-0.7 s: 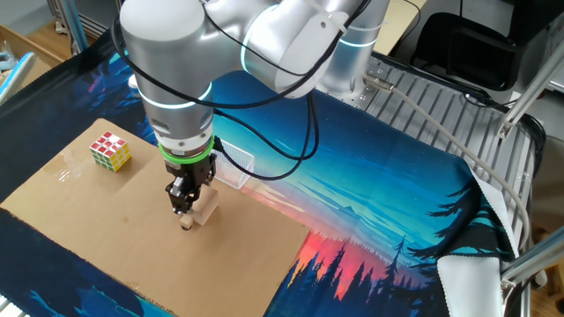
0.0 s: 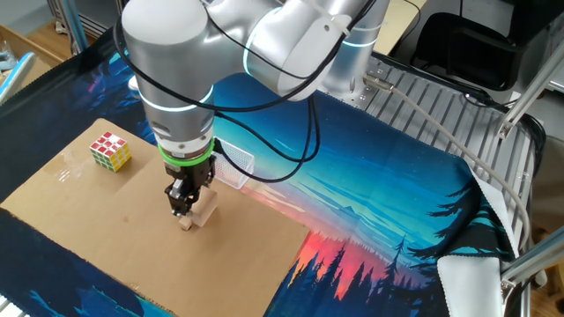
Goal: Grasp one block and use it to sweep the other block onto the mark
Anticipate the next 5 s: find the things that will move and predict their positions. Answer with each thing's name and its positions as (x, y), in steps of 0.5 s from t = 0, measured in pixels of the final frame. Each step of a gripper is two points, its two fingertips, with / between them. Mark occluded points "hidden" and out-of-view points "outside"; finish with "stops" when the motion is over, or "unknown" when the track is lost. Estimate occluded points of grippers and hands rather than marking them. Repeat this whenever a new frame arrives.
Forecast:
large wooden block: (200, 206) (196, 197) (192, 187) (171, 190) (159, 200) (163, 204) (167, 206) (173, 207) (173, 207) (178, 204) (188, 199)
gripper: (189, 211)/(204, 190) (195, 202)/(208, 181) (193, 190)/(204, 169) (161, 197)/(175, 176) (148, 209)/(163, 187) (157, 211)/(171, 189) (158, 212)/(172, 190) (161, 215)/(176, 193) (164, 213)/(179, 191) (163, 206)/(176, 183) (170, 204)/(184, 181)

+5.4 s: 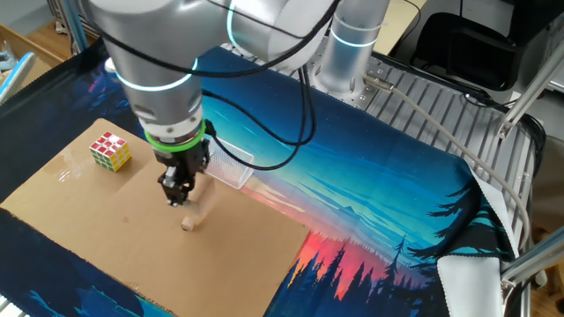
large wooden block: (196, 195) (208, 204) (216, 212) (216, 221) (215, 221) (213, 222) (211, 223) (210, 223) (212, 224) (232, 224) (230, 224)
gripper: (189, 202)/(203, 179) (203, 213)/(218, 190) (208, 222)/(222, 199) (207, 225)/(222, 203) (205, 227)/(219, 204) (203, 228)/(218, 205) (202, 228)/(216, 205) (199, 228)/(213, 206) (213, 229)/(229, 208) (221, 228)/(237, 207) (219, 226)/(239, 197)

